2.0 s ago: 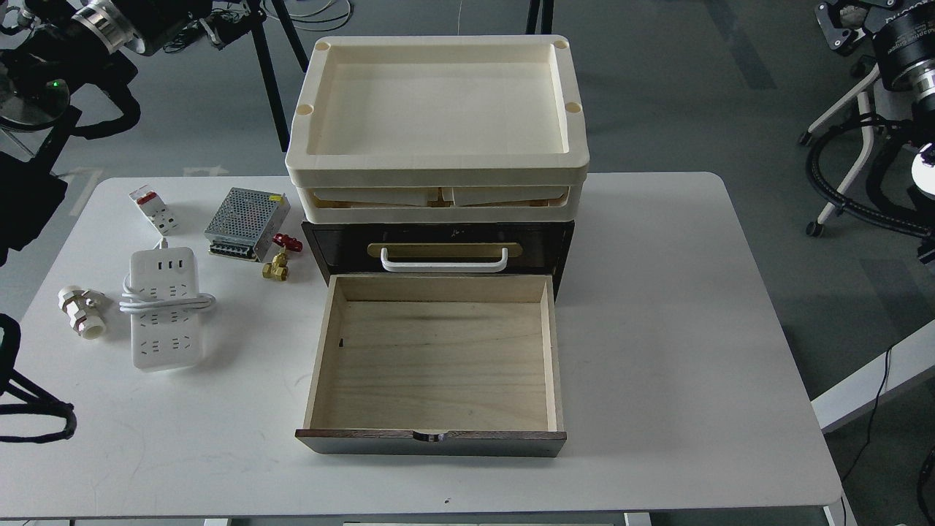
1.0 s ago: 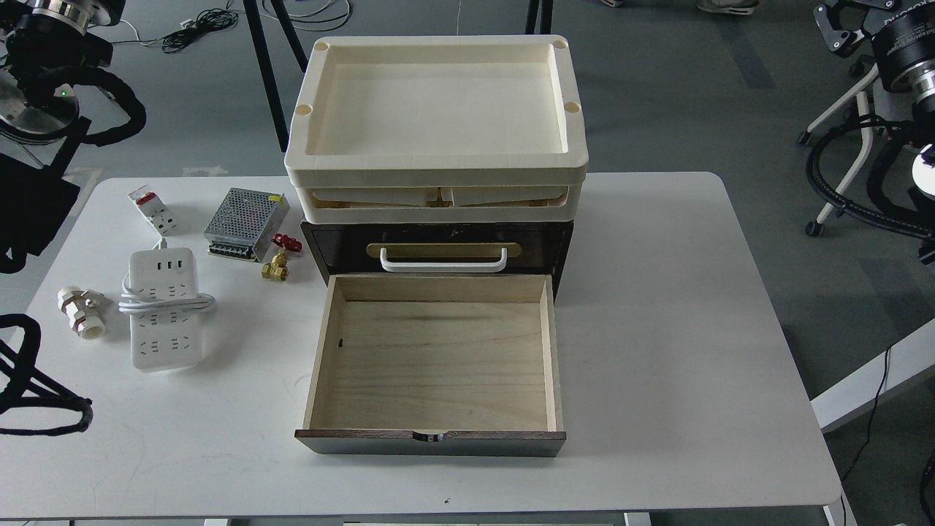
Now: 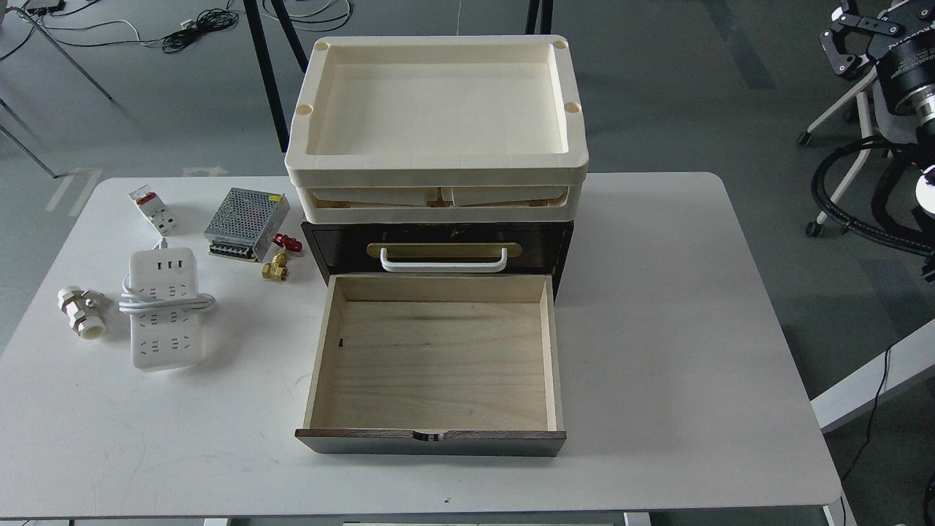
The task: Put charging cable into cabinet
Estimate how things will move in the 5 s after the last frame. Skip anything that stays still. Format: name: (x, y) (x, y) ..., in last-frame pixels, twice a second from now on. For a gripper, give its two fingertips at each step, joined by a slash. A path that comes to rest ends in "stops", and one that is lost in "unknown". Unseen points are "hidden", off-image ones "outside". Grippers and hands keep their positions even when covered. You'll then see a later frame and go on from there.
robot's left gripper: outside (160, 198)/(98, 186) (183, 285)/(129, 258) (212, 300)/(169, 265) (190, 299)/(144, 267) (179, 308)/(135, 274) (195, 305)/(160, 277) (175, 308)/(145, 281) (184, 307)/(160, 284) (179, 303)/(166, 290) (175, 286)/(172, 282)
robot's right gripper: outside outside outside outside/(873, 9) outside/(870, 19) outside/(869, 28) outside/(869, 35) stops

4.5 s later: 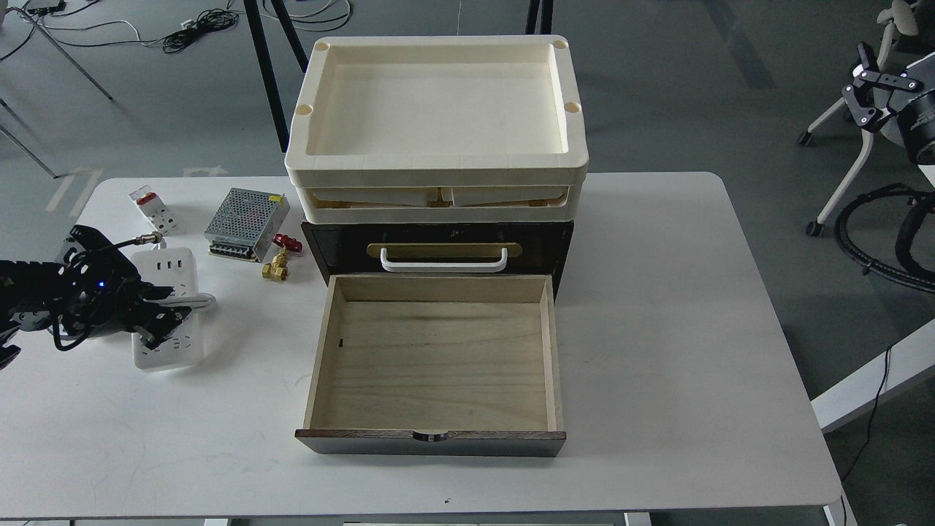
white power strip with wrapped cable: (165, 307) (160, 289) (155, 271) (111, 236) (62, 208) (77, 248) (168, 289) (299, 317) (419, 336) (409, 339) (395, 343)
robot's left gripper: (179, 303)/(166, 290) (175, 285)/(172, 282) (165, 268)/(165, 268) (104, 204)/(104, 204) (40, 172)/(40, 172) (43, 204)/(43, 204) (143, 248)/(143, 248) (274, 282)/(274, 282) (403, 292)/(403, 292) (408, 302)/(408, 302) (382, 307)/(382, 307)
robot's right gripper: outside/(868, 41) outside/(868, 41) outside/(868, 42) outside/(873, 33) outside/(903, 27) outside/(921, 26) outside outside outside outside outside

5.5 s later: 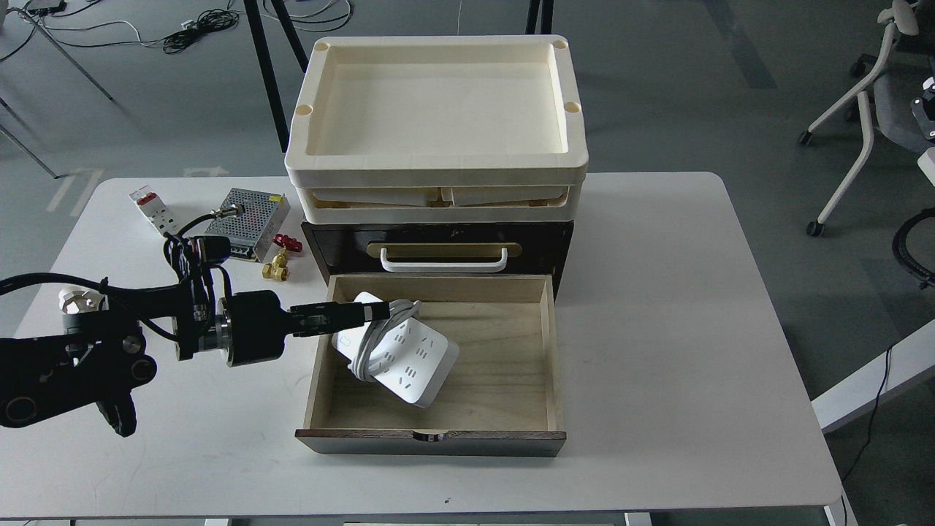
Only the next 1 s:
white power strip with wrapped cable: (393, 349) (424, 358) (424, 358)
robot's left gripper: (385, 307)/(373, 308) (378, 298)/(359, 302) (157, 103)/(173, 153)
robot's right gripper: outside outside outside/(930, 36)

